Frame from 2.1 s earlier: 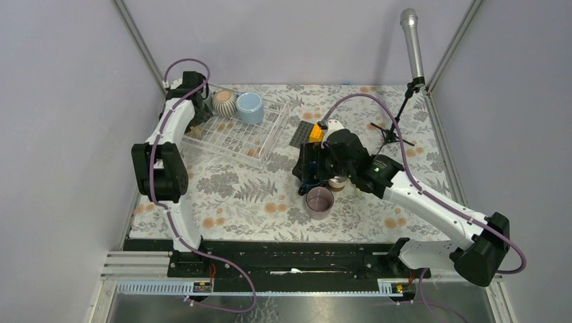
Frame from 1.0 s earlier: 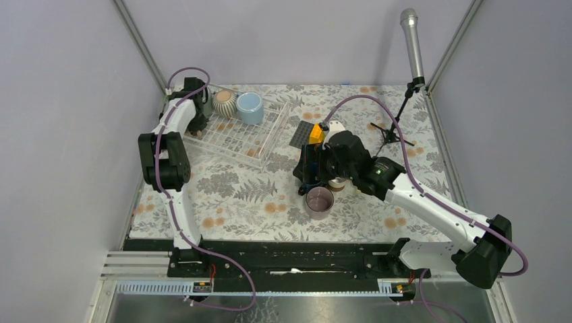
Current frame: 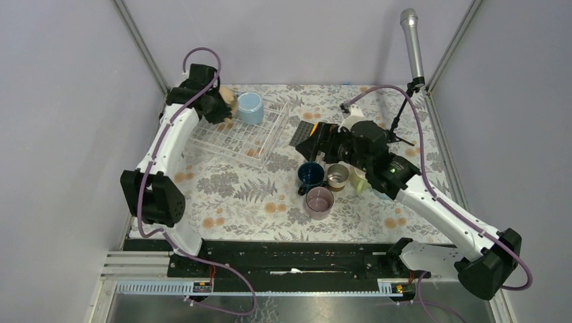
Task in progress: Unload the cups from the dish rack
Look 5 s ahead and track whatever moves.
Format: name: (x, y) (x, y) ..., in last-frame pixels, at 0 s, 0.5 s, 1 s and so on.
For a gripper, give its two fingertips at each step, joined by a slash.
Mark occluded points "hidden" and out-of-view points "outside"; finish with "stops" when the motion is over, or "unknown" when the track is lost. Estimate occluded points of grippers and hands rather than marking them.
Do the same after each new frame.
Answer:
tan mug: (224, 102) (274, 101) (309, 111) (329, 110) (337, 117) (340, 124) (343, 133) (353, 143) (360, 182) (358, 205) (356, 206)
robot's left gripper: (227, 118)/(230, 116) (275, 120)/(279, 118) (309, 131)/(311, 128) (329, 130)/(330, 127) (338, 135)/(339, 132) (342, 139)/(343, 136) (334, 151)/(344, 137) (314, 144)/(330, 135) (303, 138)/(320, 131) (299, 138)/(317, 131) (299, 137)/(316, 130)
robot's right gripper: (297, 146)/(318, 146) (309, 128)/(324, 133) (324, 121)/(333, 127) (334, 114)/(339, 120) (342, 110)/(342, 114) (342, 110)/(342, 110) (338, 121)/(338, 121) (346, 128)/(346, 129) (345, 169)/(347, 170) (341, 197)/(343, 197) (340, 199)/(341, 199)

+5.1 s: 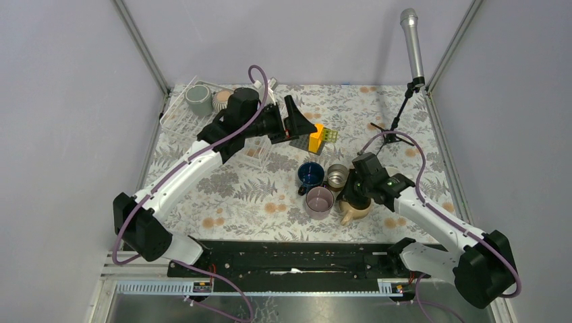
robot's left gripper: (299, 136)/(316, 129) (299, 135)/(317, 128) (299, 137)/(317, 130) (297, 135)/(315, 128) (294, 134)/(312, 128) (272, 122)/(293, 114) (221, 98)/(245, 86) (228, 95)/(251, 89) (238, 92)/(261, 91) (239, 94)/(261, 95) (240, 97)/(262, 98)
robot's right gripper: (339, 198)/(340, 199) (337, 195)/(339, 196) (336, 194)/(338, 195) (333, 192)/(338, 194) (333, 186)/(345, 190) (331, 173)/(354, 181) (325, 168)/(348, 173) (323, 168)/(346, 173) stops

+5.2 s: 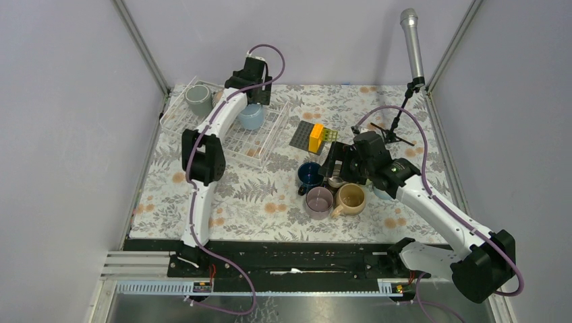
light blue mug: (251, 115) (248, 122) (247, 127) (249, 128) (250, 130) (241, 126) (239, 123) (238, 121) (237, 120) (236, 121) (235, 125)
robot's left gripper: (239, 99)/(262, 101) (239, 106)/(261, 111) (239, 108)/(262, 116) (245, 106)/(268, 116) (237, 121)/(260, 128) (221, 123)/(245, 129) (216, 117)/(241, 121) (230, 96)/(254, 98) (222, 100)/(245, 100) (220, 103)/(243, 103) (222, 110)/(244, 112)

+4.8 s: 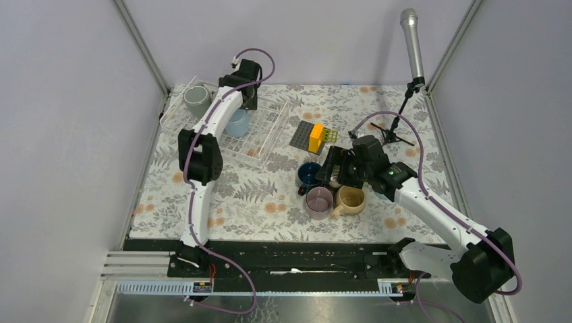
light blue mug: (236, 122) (233, 132) (233, 134) (232, 134) (232, 135) (233, 136) (235, 137) (235, 132) (236, 128) (239, 127) (241, 125)
robot's left gripper: (223, 107)/(244, 109) (223, 115)/(244, 119) (229, 107)/(250, 115) (239, 108)/(255, 117) (243, 119)/(254, 126) (242, 123)/(251, 129) (248, 126)/(251, 129) (244, 116)/(249, 118) (240, 109)/(244, 110) stops

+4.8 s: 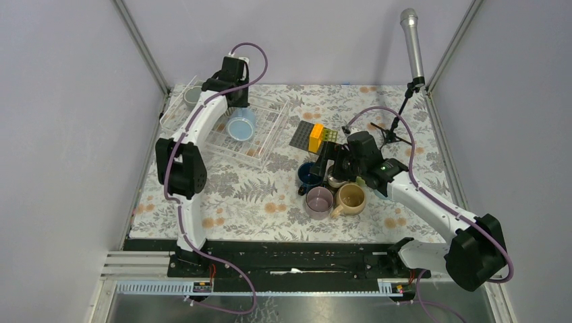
light blue mug: (241, 125) (240, 125) (238, 127) (236, 127) (236, 123) (240, 109) (262, 117) (277, 136) (288, 148) (293, 151) (296, 151)
robot's left gripper: (239, 104)/(244, 104) (237, 107)/(242, 107) (234, 113)/(241, 113) (234, 113)/(238, 113) (235, 109)/(239, 109) (238, 97)/(242, 97) (259, 104)/(263, 105) (272, 121)/(276, 123) (285, 134)/(288, 136) (290, 137)/(292, 140) (293, 136)/(296, 138)
robot's right gripper: (311, 170)/(332, 174) (310, 169)/(331, 173) (310, 169)/(331, 173) (310, 169)/(331, 172) (308, 164)/(329, 166) (302, 149)/(322, 148) (303, 141)/(321, 135) (306, 140)/(318, 129) (305, 144)/(311, 132) (304, 146)/(307, 134) (305, 151)/(304, 143)

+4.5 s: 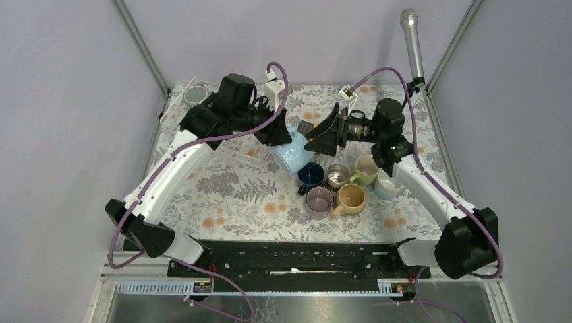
light blue mug: (293, 151) (295, 151) (298, 151) (303, 149) (305, 151) (310, 146) (328, 155) (366, 174) (388, 195) (386, 203) (383, 208)
robot's left gripper: (289, 137)/(292, 140) (293, 136)/(295, 138) (295, 136)/(298, 139) (299, 134)/(301, 137) (295, 121)/(309, 137) (288, 109)/(306, 127) (285, 109)/(304, 126) (281, 118)/(300, 133) (283, 120)/(302, 134) (285, 122)/(303, 136) (286, 124)/(303, 138)
robot's right gripper: (304, 146)/(307, 134) (305, 151)/(304, 143) (305, 151)/(302, 146) (303, 149)/(302, 149) (305, 151)/(304, 151) (306, 144)/(306, 144) (321, 152)/(322, 152) (359, 170)/(360, 170) (376, 188)/(378, 189) (373, 194)/(375, 195) (372, 202)/(373, 202)

